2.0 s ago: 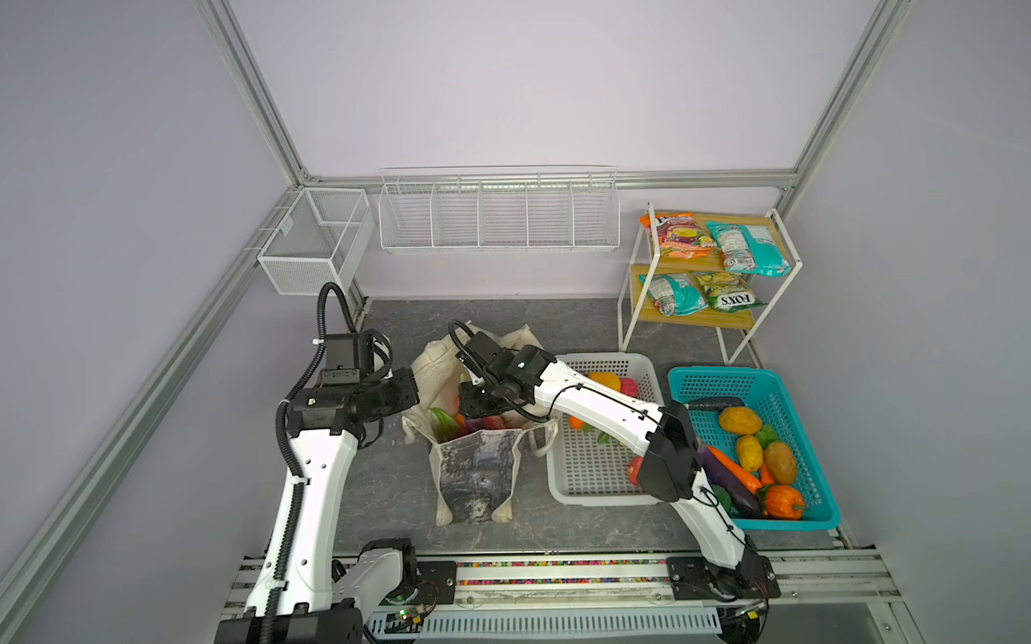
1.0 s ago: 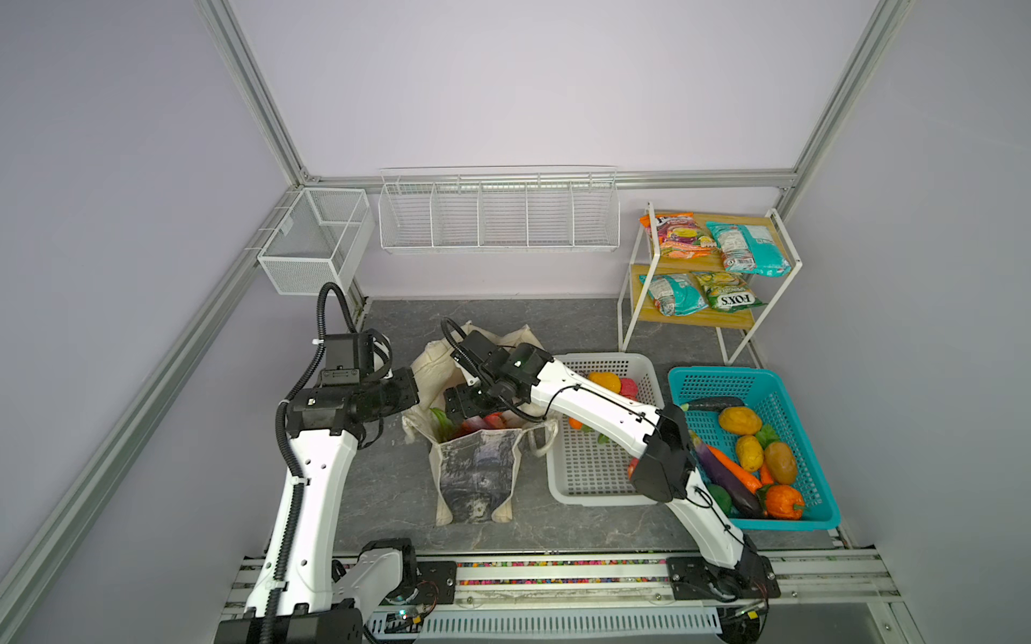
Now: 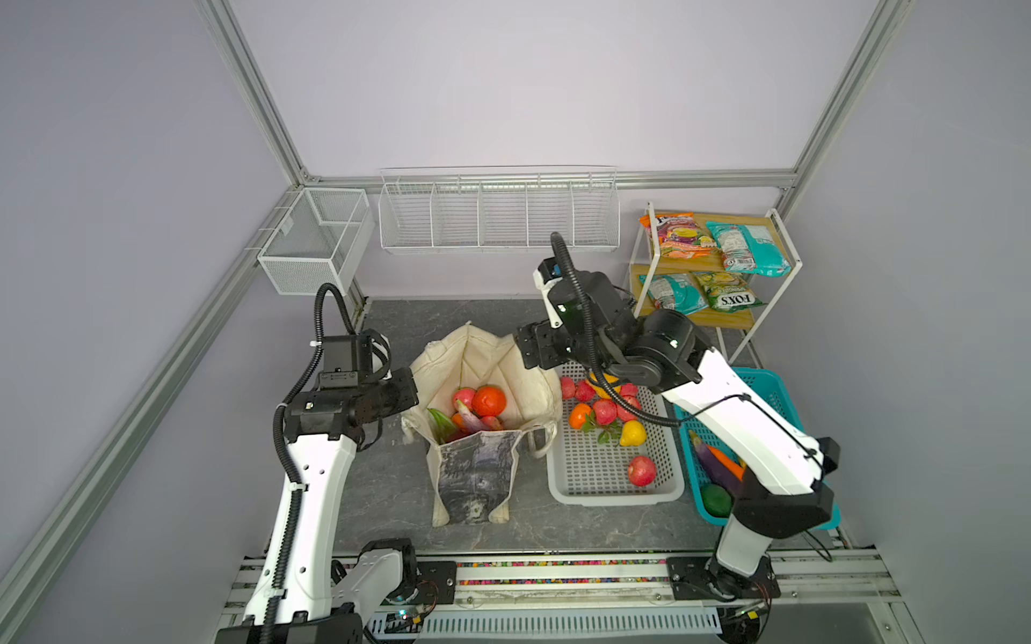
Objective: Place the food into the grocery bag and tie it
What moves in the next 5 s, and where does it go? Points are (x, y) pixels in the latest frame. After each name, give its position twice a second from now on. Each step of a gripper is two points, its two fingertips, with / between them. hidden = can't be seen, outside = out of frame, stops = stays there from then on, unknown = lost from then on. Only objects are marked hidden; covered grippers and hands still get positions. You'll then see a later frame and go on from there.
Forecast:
robot's right gripper: (517, 334)/(559, 321) (692, 327)/(741, 338) (743, 380)/(778, 414) (743, 381)/(754, 420) (734, 380)/(741, 416) (736, 386)/(742, 420) (737, 393)/(742, 427) (738, 398)/(743, 430) (739, 401)/(743, 433) stops

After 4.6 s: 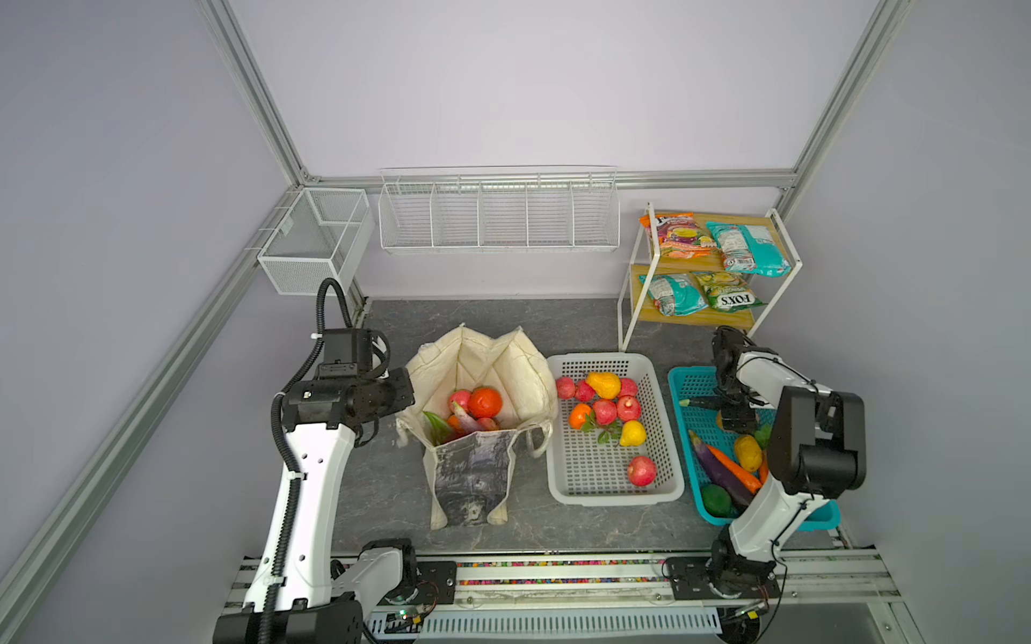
yellow potato: (736, 419) (736, 415) (735, 411) (737, 413) (709, 397) (621, 380) (543, 365) (487, 390) (466, 406) (459, 417) (462, 420)
robot's right gripper: (740, 403)/(743, 432) (745, 404)/(747, 424) (748, 392)/(751, 414) (744, 395)/(752, 419) (719, 375)/(731, 398) (616, 352)/(634, 367) (524, 340)/(545, 350) (463, 365)/(484, 370) (448, 391)/(471, 394) (448, 408)/(477, 409) (441, 409)/(479, 407)

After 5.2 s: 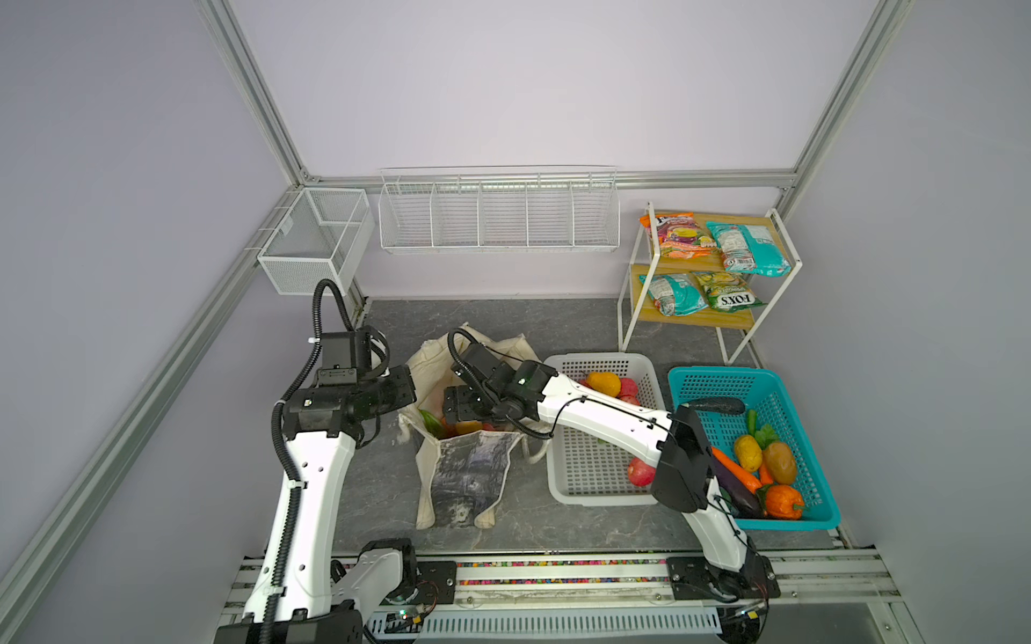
robot's right gripper: (444, 409)/(480, 406) (443, 391)/(481, 387) (457, 354)/(499, 348) (529, 298)/(573, 294) (714, 243)/(749, 272) (777, 250)/(781, 294) (776, 247)/(768, 290) (768, 254)/(762, 280) (761, 249)/(756, 275) (754, 257)/(751, 272) (755, 260)/(755, 262)

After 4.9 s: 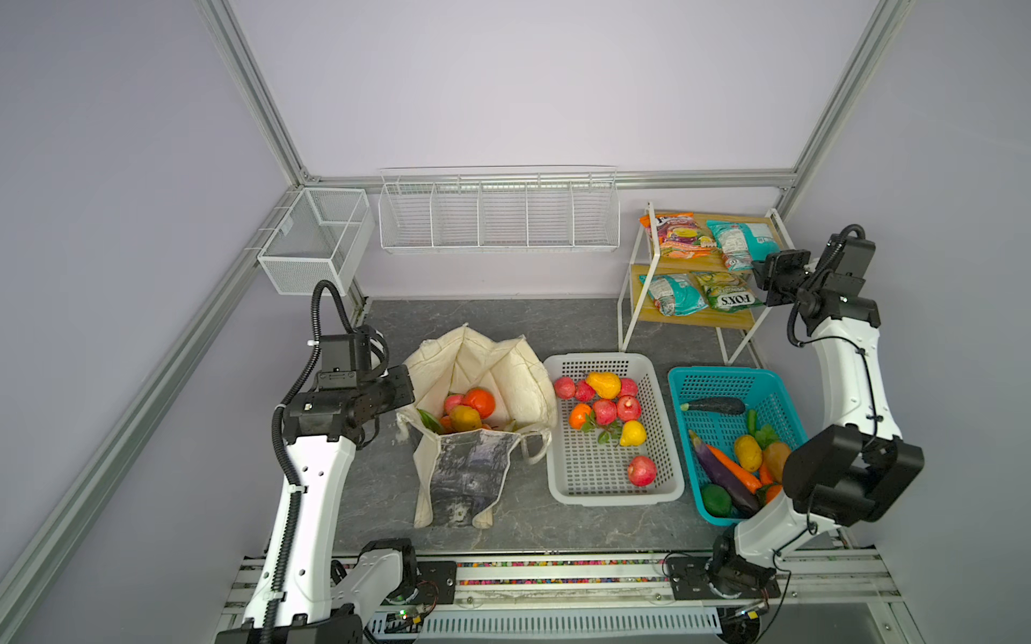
teal snack packet: (746, 245) (762, 230) (778, 214) (731, 230) (637, 276) (561, 332) (507, 369) (467, 392) (454, 404) (454, 411) (455, 413)
robot's right gripper: (754, 262)/(753, 264) (777, 232)/(777, 234) (805, 203)/(805, 205) (775, 209)/(774, 211) (640, 272)/(640, 273) (559, 324)/(560, 325) (500, 374)/(502, 374) (464, 393)/(465, 393) (450, 402)/(452, 402) (458, 408)/(465, 407) (458, 411)/(482, 406)

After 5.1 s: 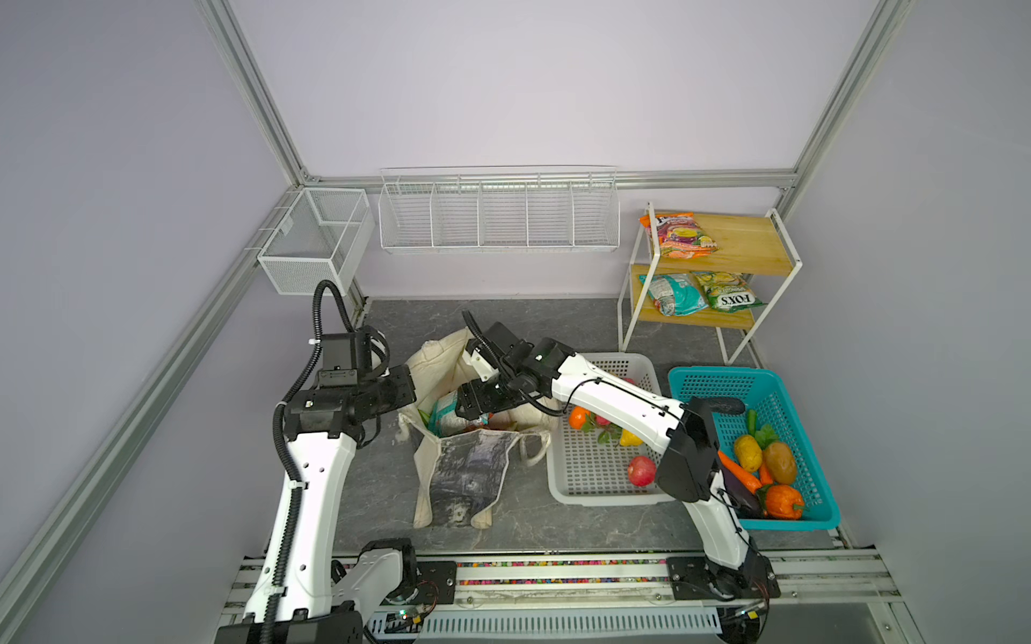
cream canvas tote bag: (472, 423) (472, 423) (472, 423) (470, 423) (473, 420) (481, 413) (489, 406) (494, 402) stops
orange-red tomato: hidden (480, 404) (480, 404) (480, 404) (487, 401) (501, 396) (516, 390) stops
yellow potato: hidden (467, 423) (467, 423) (466, 423) (471, 421) (484, 417) (497, 412) stops
teal snack packet: (456, 414) (461, 411) (461, 402) (458, 402) (462, 400) (474, 396) (486, 391) stops
robot's left gripper: (407, 385)/(408, 385) (407, 385)/(408, 385) (407, 385)/(408, 385) (397, 387)/(398, 386) (394, 388)/(395, 387) (394, 388)/(395, 387) (408, 384)/(409, 384) (426, 379)/(427, 379) (421, 380)/(428, 377) (391, 384)/(432, 367) (357, 391)/(398, 365)
robot's right gripper: (457, 413)/(485, 405) (450, 398)/(487, 385) (493, 355)/(533, 343) (545, 393)/(581, 393) (542, 410)/(562, 412) (548, 411)/(550, 411) (564, 375)/(566, 375) (580, 369)/(582, 369) (583, 376)/(585, 376) stops

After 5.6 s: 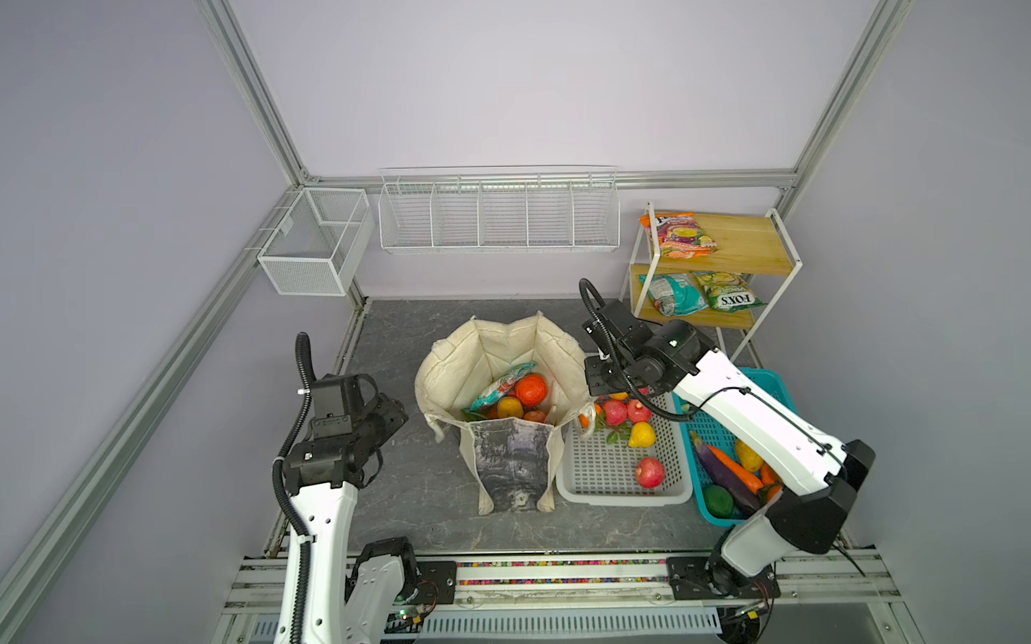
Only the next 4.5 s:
robot's left gripper: (381, 425)/(400, 405) (425, 440)/(432, 421) (440, 428)/(441, 415) (446, 428)/(447, 416) (452, 430)/(453, 419) (452, 428)/(454, 417) (454, 428)/(456, 419) (456, 424)/(457, 421) (412, 412)/(413, 411) (387, 402)/(388, 400)

